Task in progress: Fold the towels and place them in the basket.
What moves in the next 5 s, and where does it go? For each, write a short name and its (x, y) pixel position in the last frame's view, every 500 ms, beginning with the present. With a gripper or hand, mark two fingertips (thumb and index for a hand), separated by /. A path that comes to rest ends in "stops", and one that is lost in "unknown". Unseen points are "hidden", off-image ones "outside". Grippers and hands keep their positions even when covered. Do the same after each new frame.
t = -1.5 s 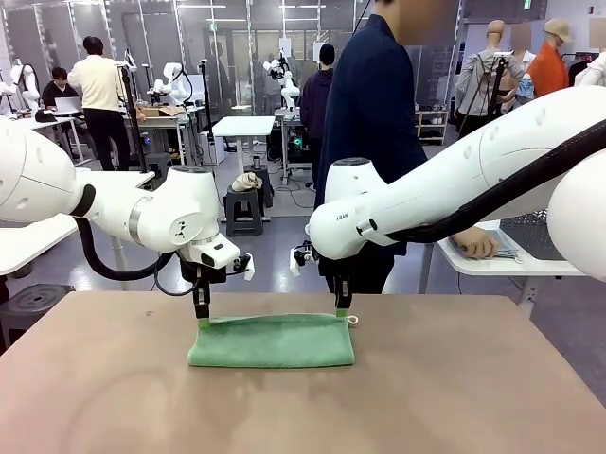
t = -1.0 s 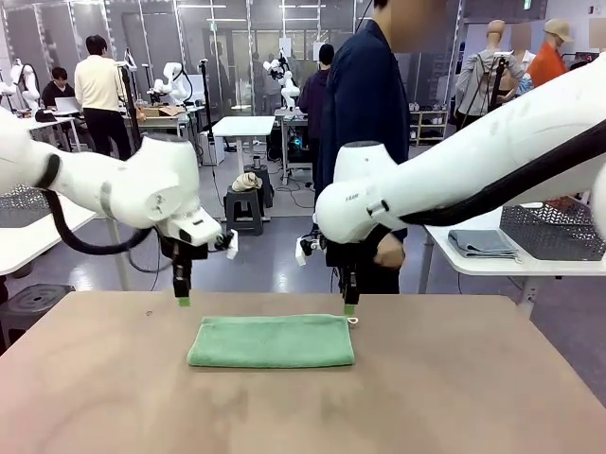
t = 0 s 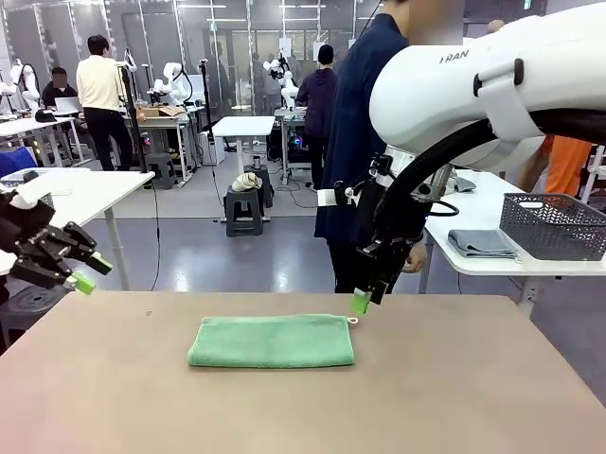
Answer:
green towel with label: hidden hidden hidden hidden hidden (440, 137) (417, 182) (427, 173) hidden (477, 131) hidden
hand on the left: (422, 257)/(416, 270) (417, 252)/(410, 264) (412, 246)/(404, 258) outside outside outside (437, 141)/(439, 149) (449, 156)/(454, 163) (443, 176)/(449, 183) (484, 136)/(491, 142) (487, 137)/(494, 141)
hand on the right: outside outside outside outside (441, 141)/(445, 148) (439, 94)/(443, 101) (425, 128)/(430, 133) (433, 136)/(437, 142) outside (470, 101)/(474, 107) (455, 132)/(461, 138)
robot's left gripper: (92, 289)/(108, 271) (104, 292)/(118, 277) (109, 287)/(122, 273) (115, 289)/(127, 276) stops
robot's right gripper: (372, 303)/(356, 310) (360, 299)/(340, 300) (351, 303)/(326, 293) (356, 309)/(330, 301) (360, 315)/(336, 310) (356, 321)/(334, 317) (361, 324)/(339, 322) (361, 325)/(339, 323) (356, 332)/(334, 330) (353, 340)/(334, 338) (339, 339)/(338, 339)

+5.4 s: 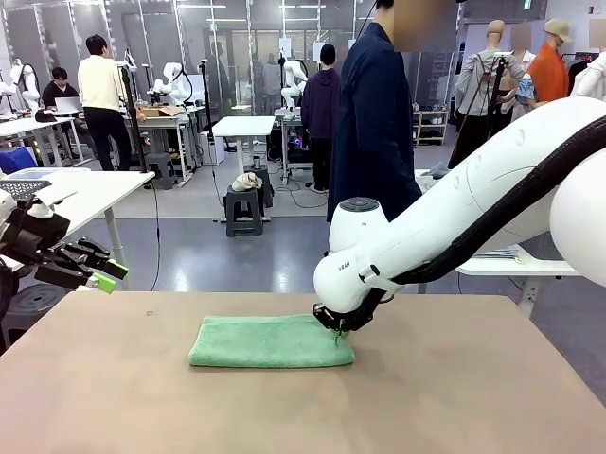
green towel with loop: (272, 341) (281, 341) (320, 346) (338, 345) (334, 340) (318, 340) (301, 340) (295, 344) stops
green towel with label: hidden hidden (440, 204) (454, 205) hidden hidden hidden hidden hidden hidden hidden
hand on the left: outside (423, 201)/(424, 212) (464, 192)/(462, 204) (486, 194)/(482, 206) (485, 193)/(488, 202) outside outside outside outside outside outside
robot's right gripper: (340, 339)/(338, 339) (346, 338)/(344, 338) (383, 344)/(381, 344) (402, 340)/(401, 340) (389, 307)/(387, 307) (326, 295)/(324, 295) (277, 306)/(275, 306) (271, 321)/(269, 321) (276, 330)/(269, 330) (286, 322)/(258, 321) (347, 339)/(312, 334)

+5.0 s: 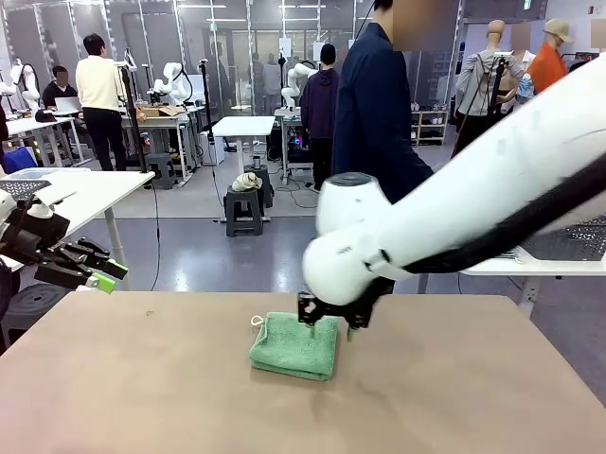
green towel with loop: (295, 346) (295, 346) (295, 346) (295, 346) (295, 346) (295, 346) (295, 346) (295, 346) (298, 346) (301, 345) (341, 340)
hand on the left: outside (463, 184)/(467, 194) (455, 184)/(460, 195) (447, 188)/(452, 199) outside outside outside outside outside outside outside
robot's right gripper: (347, 339)/(312, 334) (360, 352)/(327, 339) (360, 353)/(326, 339) (360, 353)/(326, 339) (358, 353)/(325, 340) (349, 351)/(318, 338) (342, 348)/(312, 336) (330, 347)/(319, 342) (326, 346)/(323, 345) (327, 346)/(324, 345) (363, 342)/(361, 341)

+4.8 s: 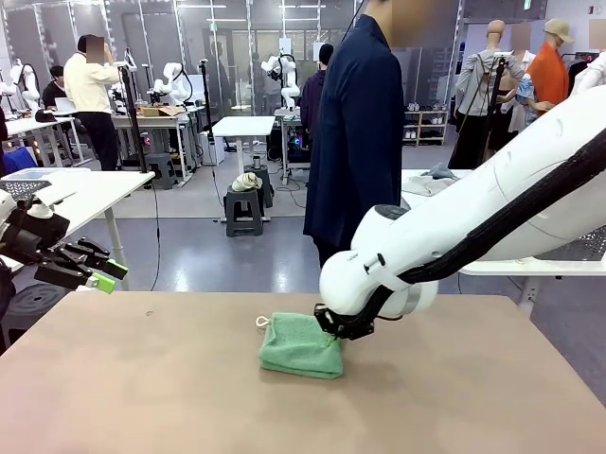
green towel with loop: (302, 345) (400, 332) (437, 330) (460, 331) (473, 331) stops
white towel: (428, 185) (428, 185) (431, 180) (434, 174) (431, 173) (409, 187) (356, 221) (303, 256) (279, 261) (274, 245) (263, 305)
hand on the left: outside (391, 270)/(382, 282) (381, 258)/(372, 268) (369, 241)/(361, 251) (348, 229)/(341, 238) (315, 222)/(311, 232) (294, 224)/(292, 233) (273, 225)/(272, 234) (245, 216)/(243, 229) (211, 200)/(208, 219) (193, 195)/(183, 217)
hand on the right: outside (399, 184)/(396, 194) (412, 170)/(409, 179) (428, 153)/(426, 161) (429, 139)/(427, 148) (405, 140)/(402, 151) (368, 176)/(368, 184) (331, 211)/(335, 218) (326, 219)/(328, 229) (342, 209)/(341, 224) (356, 196)/(357, 214)
robot's right gripper: (332, 345)/(330, 344) (425, 335)/(422, 335) (490, 333)/(488, 333) (508, 335)/(493, 333) (538, 311)/(502, 309) outside/(550, 268) outside/(569, 243) outside/(560, 245) stops

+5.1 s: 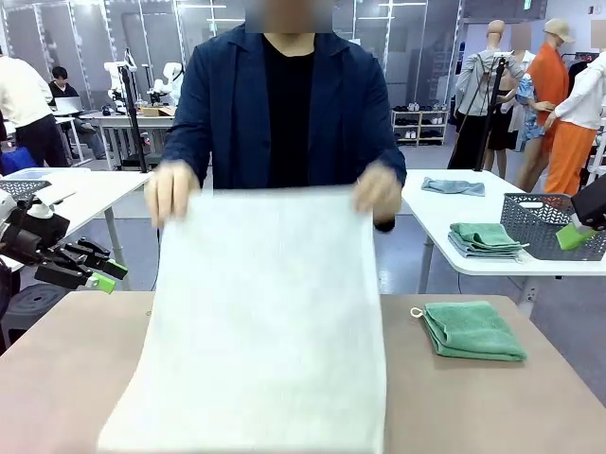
white towel: (260, 326) (260, 393) (266, 380) (269, 373) stops
hand on the left: (191, 196)/(180, 218) (209, 327)/(207, 344) (219, 313)/(214, 330) (233, 297)/(226, 311) (249, 279)/(244, 289) (257, 283)/(252, 293) (272, 287)/(265, 297) (316, 270)/(308, 280) (360, 252)/(351, 262) outside (406, 225)/(396, 236)
hand on the right: (358, 193)/(361, 212) (333, 330)/(336, 345) (334, 315)/(337, 331) (342, 295)/(348, 311) (364, 268)/(377, 282) (362, 244)/(368, 256) (357, 222)/(358, 233) (388, 204)/(389, 213) (418, 187)/(421, 193) outside (434, 138)/(438, 145)
robot's left gripper: (114, 289)/(126, 276) (114, 289)/(126, 276) (114, 289)/(126, 276) (114, 289)/(126, 276) (114, 289)/(126, 276) (114, 289)/(126, 276) (129, 263)/(138, 251) (153, 251)/(161, 233) (142, 258)/(157, 230) (130, 269)/(150, 236) (130, 274)/(151, 240)
robot's right gripper: outside/(561, 244) outside/(561, 244) outside/(561, 244) outside/(561, 244) outside/(561, 244) outside/(560, 244) (584, 182)/(525, 186) (427, 120)/(385, 150) (341, 182)/(324, 224) (333, 235)/(336, 275) (330, 241)/(333, 280)

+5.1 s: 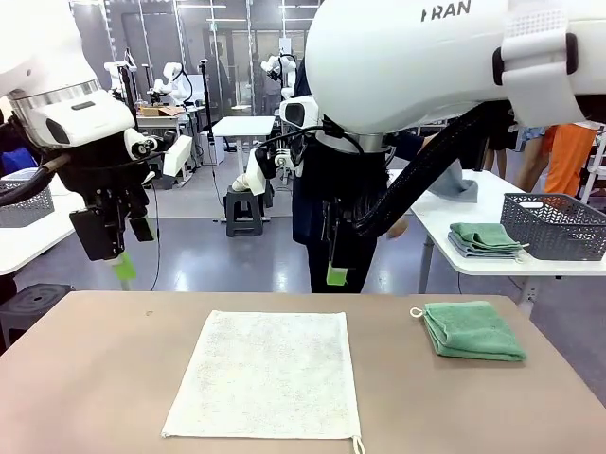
blue-grey towel: (451, 180) hidden hidden hidden (471, 165) (458, 179) (444, 193) (437, 201) (439, 200) (441, 200) (444, 203)
hand on the left: (406, 225)/(396, 236) (429, 168)/(426, 178) (453, 126)/(454, 137) (484, 122)/(487, 131) (495, 129)/(498, 137) (474, 153)/(475, 161) (454, 177)/(453, 185) (447, 191)/(445, 200) (462, 191)/(459, 200) (476, 190)/(472, 200) (456, 195)/(460, 204)
hand on the right: (434, 138)/(438, 145) outside outside outside (463, 111)/(470, 115) outside outside outside outside (417, 175)/(422, 182) outside
robot's left gripper: (130, 274)/(150, 240) (123, 306)/(147, 266) (110, 381)/(137, 331) (143, 424)/(168, 376) (160, 440)/(179, 391) (161, 436)/(180, 387) (163, 441)/(182, 392) (171, 451)/(188, 403) outside/(191, 408) outside/(188, 411) outside/(187, 419)
robot's right gripper: (330, 241)/(333, 280) (335, 266)/(338, 307) (342, 331)/(340, 375) (330, 372)/(326, 415) (340, 408)/outside (342, 410)/outside (346, 410)/outside (349, 416)/outside (345, 414)/outside (347, 416)/outside (347, 421)/outside

